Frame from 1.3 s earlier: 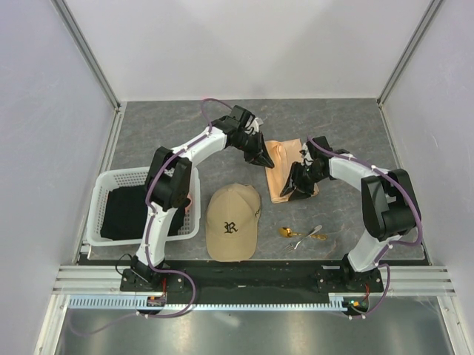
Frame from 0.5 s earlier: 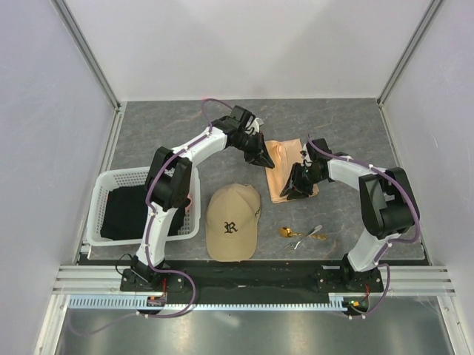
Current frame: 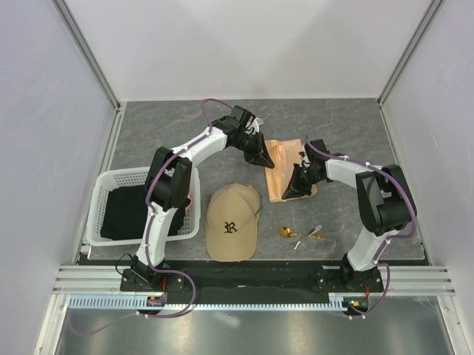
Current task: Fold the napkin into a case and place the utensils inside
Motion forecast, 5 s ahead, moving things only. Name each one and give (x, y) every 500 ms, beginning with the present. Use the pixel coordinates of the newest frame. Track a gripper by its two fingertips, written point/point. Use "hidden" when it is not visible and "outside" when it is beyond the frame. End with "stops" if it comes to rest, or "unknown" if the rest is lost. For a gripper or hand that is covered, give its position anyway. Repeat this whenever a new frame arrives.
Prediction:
robot's left gripper: (273, 167)/(274, 167) (278, 152)/(278, 152) (273, 148)/(273, 148) (276, 152)/(276, 152) (273, 160)/(273, 160) (271, 163)/(271, 163) (278, 148)/(278, 148) (280, 148)/(280, 148) (281, 148)/(281, 148) (285, 148)/(285, 148) (286, 137)/(290, 133)
robot's right gripper: (283, 197)/(283, 197) (287, 195)/(287, 195) (281, 193)/(285, 195) (279, 195)/(283, 197) (276, 193)/(279, 195) (272, 192)/(276, 193) (281, 189)/(281, 189) (291, 191)/(291, 191) (295, 194)/(295, 194) (295, 196)/(295, 196) (301, 172)/(316, 178)

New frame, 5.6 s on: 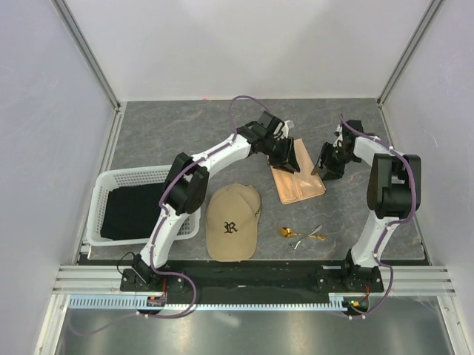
peach cloth napkin: (296, 172) (288, 178) (289, 177) (287, 177) (287, 177) (282, 176) (281, 177) (282, 178) (287, 180) (292, 180) (293, 181)
robot's left gripper: (293, 170)/(298, 169) (288, 170)/(300, 172) (304, 195)/(316, 200) (299, 200)/(313, 208) (304, 204)/(304, 204) (299, 195)/(299, 195) (297, 198)/(297, 198) (297, 197)/(297, 197) (294, 198)/(305, 201) (294, 158)/(294, 158) (295, 169)/(295, 169)
robot's right gripper: (312, 173)/(322, 179) (303, 189)/(307, 194) (330, 165)/(345, 178) (336, 168)/(353, 181) (326, 168)/(342, 181) (309, 166)/(323, 179) (305, 166)/(315, 176) (304, 166)/(311, 173) (308, 169)/(308, 169) (311, 167)/(311, 167) (307, 161)/(307, 161)

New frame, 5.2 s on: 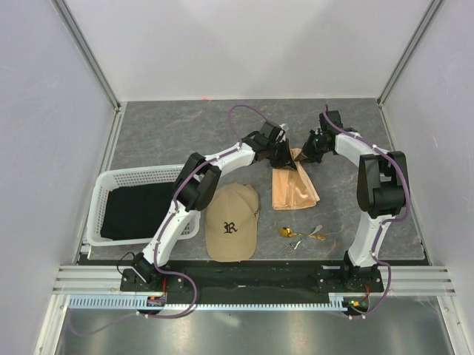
peach cloth napkin: (293, 182) (291, 180) (292, 178) (287, 182) (287, 183) (287, 182) (284, 183) (279, 183) (278, 186) (278, 183) (278, 182)
robot's left gripper: (296, 169)/(296, 169) (293, 169)/(293, 169) (280, 160)/(280, 160) (286, 168)/(286, 168) (284, 169)/(284, 169) (272, 159)/(272, 159) (272, 166)/(272, 166) (272, 165)/(272, 165) (267, 165)/(270, 164) (263, 153)/(264, 152) (262, 159)/(262, 159)
robot's right gripper: (297, 160)/(297, 160) (296, 157)/(296, 157) (297, 157)/(297, 157) (286, 160)/(286, 160) (286, 163)/(286, 163) (286, 162)/(286, 162) (282, 163)/(282, 163) (273, 162)/(274, 163) (270, 160)/(283, 165) (267, 155)/(279, 160) (278, 146)/(297, 155)

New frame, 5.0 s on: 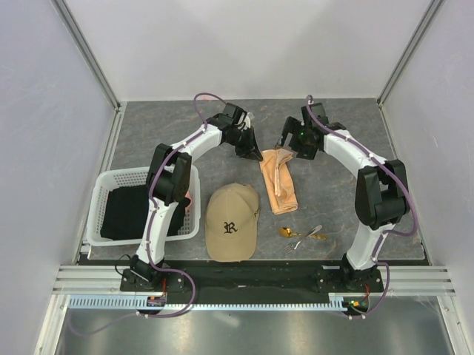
robot's left gripper: (262, 159)/(262, 159) (262, 159)/(262, 159) (262, 157)/(263, 156) (259, 157)/(264, 157) (263, 158)/(269, 159) (264, 157)/(273, 160) (267, 160)/(268, 160) stops
robot's right gripper: (277, 147)/(296, 156) (278, 151)/(292, 161) (283, 152)/(287, 157) (284, 154)/(285, 155) (283, 154)/(287, 158) (285, 154)/(285, 155) (285, 155)/(285, 155) (276, 153)/(276, 153) (270, 159)/(270, 159) (269, 161)/(273, 163) (271, 155)/(278, 159)

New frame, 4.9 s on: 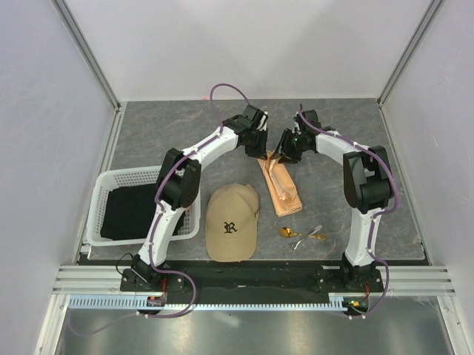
robot's right gripper: (272, 158)/(279, 161) (272, 153)/(275, 154) (268, 159)/(268, 159) (263, 163)/(265, 165) (267, 160)/(271, 164) (267, 153)/(272, 157) (266, 156)/(271, 160) (262, 164)/(262, 164) (263, 162)/(266, 164) (267, 163)/(268, 163) (262, 164)/(264, 167)

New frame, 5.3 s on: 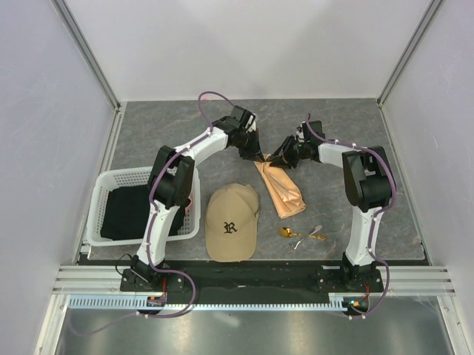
robot's left gripper: (264, 161)/(264, 161) (264, 161)/(264, 161) (266, 161)/(266, 161) (264, 158)/(274, 156) (267, 179)/(271, 178) (264, 183)/(267, 182) (264, 185)/(268, 184) (265, 185)/(270, 184) (266, 186)/(270, 185) (266, 189)/(268, 189) (272, 189)/(272, 189)
robot's right gripper: (267, 161)/(270, 165) (265, 166)/(265, 166) (266, 165)/(266, 165) (283, 167)/(289, 169) (290, 180)/(298, 181) (284, 188)/(291, 187) (290, 188)/(297, 187) (292, 192)/(297, 191) (290, 195)/(290, 195) (284, 197)/(287, 196) (283, 193)/(292, 191)

